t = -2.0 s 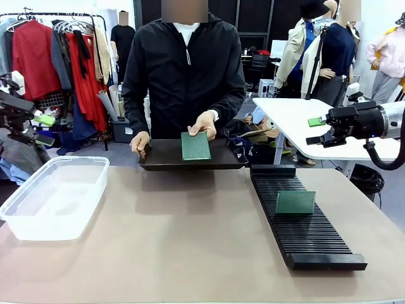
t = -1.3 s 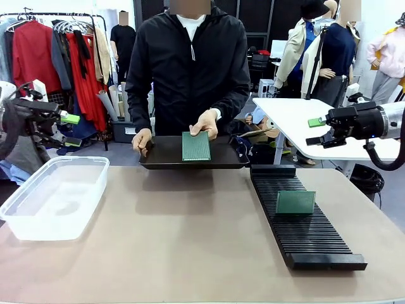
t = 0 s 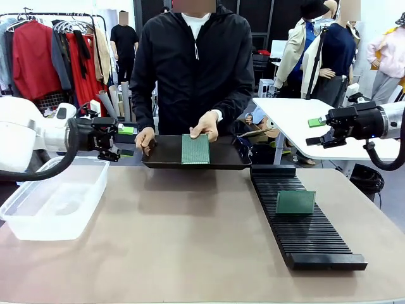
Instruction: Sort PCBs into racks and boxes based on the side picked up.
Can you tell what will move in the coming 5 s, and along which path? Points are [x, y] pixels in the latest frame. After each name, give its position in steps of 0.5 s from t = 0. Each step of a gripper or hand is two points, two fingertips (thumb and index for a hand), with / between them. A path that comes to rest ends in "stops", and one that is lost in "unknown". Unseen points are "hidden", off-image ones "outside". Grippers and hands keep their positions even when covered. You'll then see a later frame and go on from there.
hand on the right: [192, 137]/[191, 131] [190, 138]/[189, 132] [190, 138]/[188, 131] [188, 140]/[187, 133] [189, 140]/[188, 133] [190, 140]/[188, 133] [191, 139]/[190, 132] [191, 139]/[190, 132] [191, 139]/[190, 132] [192, 138]/[190, 132] [216, 135]/[223, 139]
robot's left gripper: [135, 132]/[135, 154] [151, 133]/[152, 153] [165, 142]/[164, 160] [178, 145]/[177, 164] [187, 144]/[187, 162] [190, 146]/[189, 162] [193, 149]/[193, 156] [194, 151]/[194, 151] stops

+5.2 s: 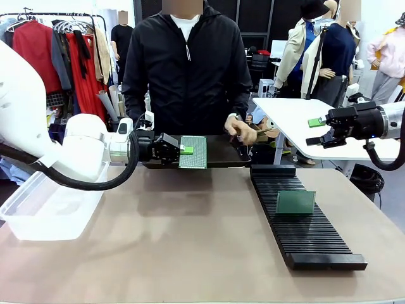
green circuit board: [193, 152] [185, 147] [161, 139] [130, 135] [102, 142] [79, 151] [66, 161] [63, 170] [66, 181] [70, 187] [70, 196]
black tray: [193, 151] [193, 155] [196, 153] [200, 153] [203, 153] [205, 153] stops
hand on the left: [140, 147]/[134, 149] [140, 150]/[135, 152] [142, 148]/[137, 151] [147, 147]/[142, 150] [150, 146]/[145, 150] [152, 147]/[146, 150] stops
hand on the right: [233, 134]/[244, 143] [244, 144]/[247, 149] [248, 144]/[249, 149] [253, 145]/[255, 148] [255, 145]/[258, 148] [257, 146]/[260, 149] [258, 146]/[261, 149] stops
robot's left gripper: [194, 151]/[194, 151] [190, 148]/[190, 148] [162, 137]/[162, 137] [128, 133]/[128, 133] [103, 141]/[103, 141] [79, 150]/[79, 150] [65, 161]/[65, 161] [63, 167]/[63, 167] [66, 181]/[66, 181] [71, 185]/[69, 186] [77, 183]/[62, 188]

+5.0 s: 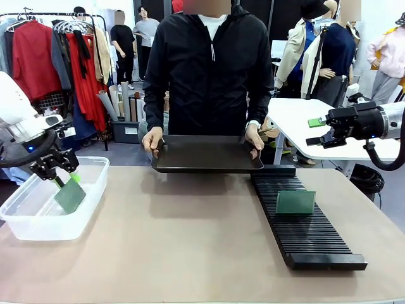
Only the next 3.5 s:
green circuit board: [70, 196] [67, 200] [65, 204] stops
robot's left gripper: [77, 183]/[62, 188] [73, 169]/[47, 176] [71, 165]/[45, 171] [72, 166]/[45, 172] [72, 164]/[46, 171] [84, 130]/[66, 145] [98, 125]/[92, 145] [90, 119]/[90, 143]

